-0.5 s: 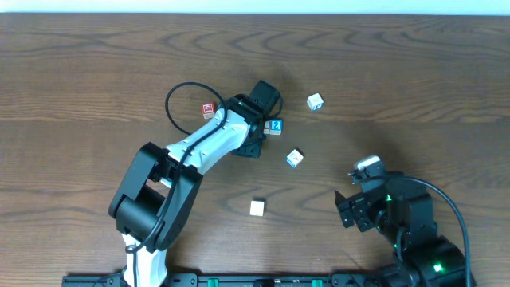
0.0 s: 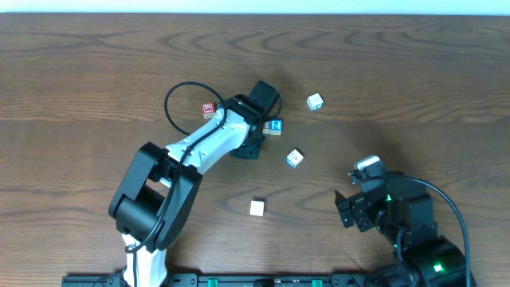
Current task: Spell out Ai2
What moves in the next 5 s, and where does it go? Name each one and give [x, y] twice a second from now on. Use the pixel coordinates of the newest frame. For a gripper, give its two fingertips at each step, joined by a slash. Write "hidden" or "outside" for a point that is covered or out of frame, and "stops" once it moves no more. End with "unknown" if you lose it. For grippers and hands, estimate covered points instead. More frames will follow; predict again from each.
robot's left gripper: [249, 150]/[252, 135] [228, 143]/[230, 127] [152, 73]/[180, 43] [97, 56]/[153, 61] [58, 148]/[118, 148] [55, 190]/[111, 179] [92, 188]/[137, 179] [107, 186]/[149, 179] stops

